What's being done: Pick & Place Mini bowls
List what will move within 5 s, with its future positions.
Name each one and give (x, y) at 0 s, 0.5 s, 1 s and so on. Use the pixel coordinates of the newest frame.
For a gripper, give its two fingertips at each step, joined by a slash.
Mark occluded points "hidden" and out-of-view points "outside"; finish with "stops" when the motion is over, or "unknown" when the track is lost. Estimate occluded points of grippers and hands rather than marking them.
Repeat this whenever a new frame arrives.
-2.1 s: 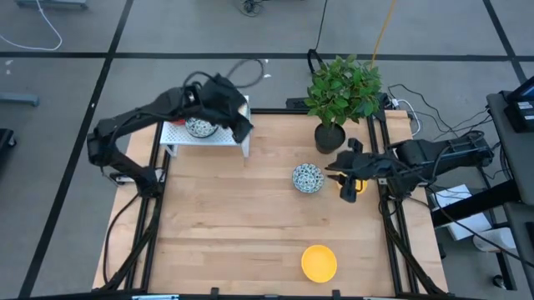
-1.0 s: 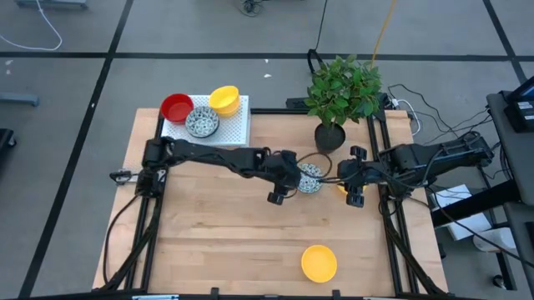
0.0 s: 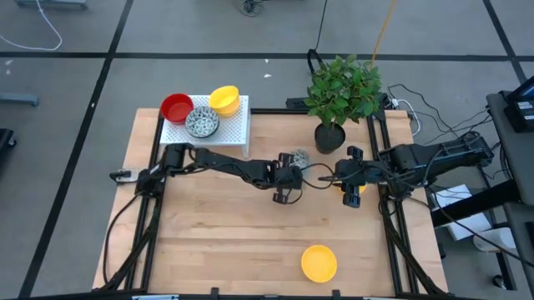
blue-and-white patterned bowl: (296, 164) (288, 147) (235, 112) hidden hidden hidden hidden hidden hidden (202, 121) hidden
robot's left gripper: (294, 177)/(294, 177) (293, 168)/(293, 169) (243, 125)/(243, 126) (205, 129)/(205, 129) (208, 133)/(208, 134) (207, 132)/(208, 134) (205, 128)/(210, 136) (211, 120)/(218, 131) (232, 123)/(240, 133) (242, 125)/(249, 136) (244, 131)/(251, 142)
robot's right gripper: (333, 184)/(334, 176) (333, 184)/(334, 176) (329, 181)/(330, 173) (328, 176)/(330, 168) (328, 175)/(330, 167) (328, 175)/(330, 167) (329, 179)/(331, 171) (333, 180)/(335, 173) (358, 204)/(361, 197) (351, 198)/(354, 192) (339, 194)/(342, 187)

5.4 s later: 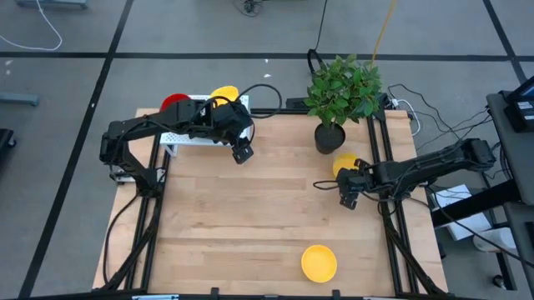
yellow bowl: (347, 167) (340, 173) (314, 174) (286, 173) (274, 174) (274, 174) (274, 174) (277, 167) (284, 153) stops
robot's left gripper: (244, 131)/(251, 142) (244, 131)/(251, 142) (244, 132)/(251, 143) (243, 134)/(250, 145) (243, 134)/(250, 145) (247, 141)/(253, 151) (263, 169)/(262, 182) (271, 186)/(268, 198) (267, 189)/(267, 196) (277, 178)/(277, 180) (290, 161)/(290, 172)
robot's right gripper: (342, 188)/(345, 181) (335, 188)/(335, 187) (310, 188)/(310, 188) (279, 188)/(279, 188) (269, 189)/(270, 184) (290, 173)/(292, 165) (317, 153)/(319, 145) (323, 154)/(325, 146) stops

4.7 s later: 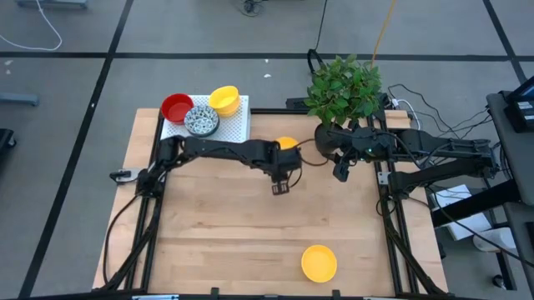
yellow bowl: (285, 151) (285, 151) (285, 151) (284, 151) (281, 132) (255, 94) (236, 81) (230, 89) (224, 96) stops
robot's left gripper: (283, 169)/(284, 174) (290, 160)/(291, 171) (283, 156)/(285, 166) (280, 165)/(281, 167) (285, 158)/(286, 158) (263, 102)/(263, 103) (235, 100)/(235, 101) (232, 104)/(232, 105) (230, 104)/(231, 105) (225, 103)/(229, 110) (223, 98)/(228, 106)
robot's right gripper: (322, 154)/(325, 146) (321, 154)/(324, 146) (321, 154)/(324, 146) (321, 154)/(324, 146) (320, 152)/(323, 144) (313, 139)/(317, 131) (311, 133)/(315, 125) stops

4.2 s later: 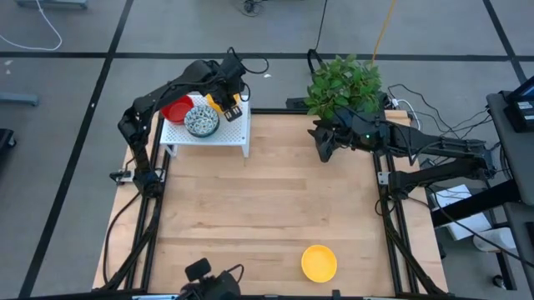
yellow bowl: (319, 263) (319, 263) (319, 263) (319, 263) (319, 263) (319, 263) (319, 263) (319, 263) (321, 263) (297, 237) (285, 207)
robot's left gripper: (229, 102)/(231, 106) (222, 103)/(227, 111) (234, 106)/(239, 113) (262, 154)/(265, 163) (269, 196)/(270, 206) (256, 229)/(260, 239) (247, 247)/(251, 259) (248, 247)/(251, 258) (249, 245)/(253, 256) (253, 236)/(258, 247) (263, 206)/(268, 216)
robot's right gripper: (308, 130)/(313, 123) (308, 130)/(313, 123) (309, 146)/(312, 140) (314, 174)/(315, 166) (320, 206)/(320, 198) (318, 248)/(318, 242) (319, 255)/(319, 244) (321, 252)/(320, 245) (321, 248)/(321, 248) (299, 221)/(299, 221) (287, 192)/(288, 192)

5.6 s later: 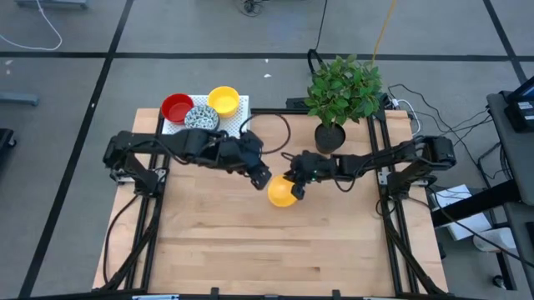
yellow bowl: (283, 191) (274, 193) (273, 197) (273, 197) (273, 197) (273, 197) (265, 191) (258, 161) (254, 140) hidden (224, 96)
robot's left gripper: (262, 161)/(269, 168) (261, 153)/(269, 159) (264, 163)/(268, 173) (273, 186)/(273, 197) (272, 209)/(271, 219) (272, 208)/(271, 218) (263, 204)/(263, 209) (262, 197)/(262, 198) (250, 135)/(251, 137) (229, 102)/(230, 103) (228, 107)/(229, 108)
robot's right gripper: (284, 177)/(284, 175) (277, 179)/(278, 176) (282, 176)/(285, 168) (302, 171)/(303, 164) (310, 176)/(311, 168) (314, 179)/(315, 172) (316, 190)/(316, 182) (316, 192)/(316, 185) (312, 185)/(311, 177) (316, 166)/(316, 158) (316, 156)/(317, 147)

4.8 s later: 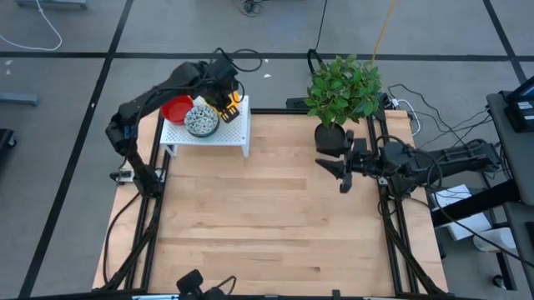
robot's left gripper: (227, 104)/(227, 104) (229, 107)/(229, 108) (225, 99)/(232, 107) (203, 89)/(210, 98) (160, 89)/(167, 97) (155, 102)/(160, 110) (189, 131)/(192, 139) (210, 141)/(212, 147) (213, 145)/(214, 151) stops
robot's right gripper: (316, 159)/(317, 150) (316, 152)/(318, 143) (318, 149)/(320, 141) (336, 149)/(338, 140) (339, 148)/(340, 141) (339, 147)/(341, 142) (332, 154)/(335, 149) stops

